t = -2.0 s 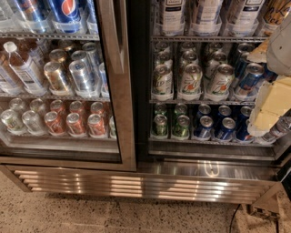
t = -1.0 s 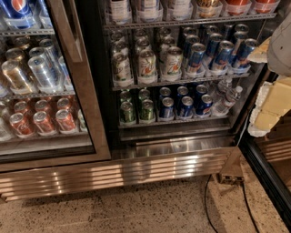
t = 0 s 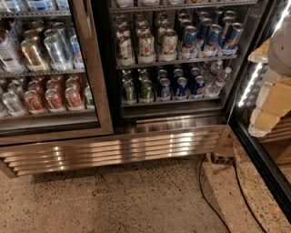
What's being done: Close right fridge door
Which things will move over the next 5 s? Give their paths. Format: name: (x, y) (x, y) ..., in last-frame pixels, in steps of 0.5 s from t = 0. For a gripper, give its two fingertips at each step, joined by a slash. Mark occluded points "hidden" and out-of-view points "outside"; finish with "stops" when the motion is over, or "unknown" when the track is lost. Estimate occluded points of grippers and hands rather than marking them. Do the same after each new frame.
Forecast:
steel-framed glass fridge door: (267, 105) (269, 109) (256, 100) (217, 77) (159, 71) (118, 67) (111, 69) (107, 72) (108, 77) (109, 80) (109, 80)
robot gripper with yellow fingers: (249, 58)/(253, 134) (248, 58)/(253, 133) (248, 58)/(253, 133) (247, 57)/(252, 133) (247, 57)/(252, 133) (248, 57)/(253, 133) (249, 57)/(254, 133) (249, 57)/(254, 133) (249, 58)/(254, 133) (242, 57)/(247, 128) (222, 56)/(229, 111)

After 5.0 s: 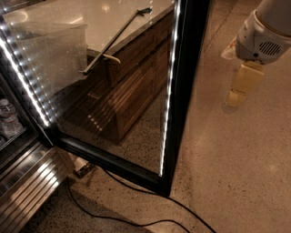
steel-framed glass fridge door: (109, 80) (109, 80) (109, 80) (109, 80) (124, 80) (145, 82) (174, 85) (205, 89) (193, 86) (176, 82) (191, 77)
robot gripper with yellow fingers: (222, 56)/(229, 111) (225, 52)/(231, 106) (219, 53)/(224, 102) (209, 57)/(211, 97) (205, 61)/(205, 91) (204, 65)/(203, 84) (203, 69)/(204, 81) (202, 74)/(205, 81) (206, 76)/(209, 81) (203, 77)/(207, 82) (203, 80)/(207, 85)

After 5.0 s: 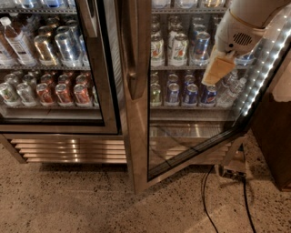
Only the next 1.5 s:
steel-framed glass fridge door: (191, 77) (189, 79) (200, 83) (211, 86)

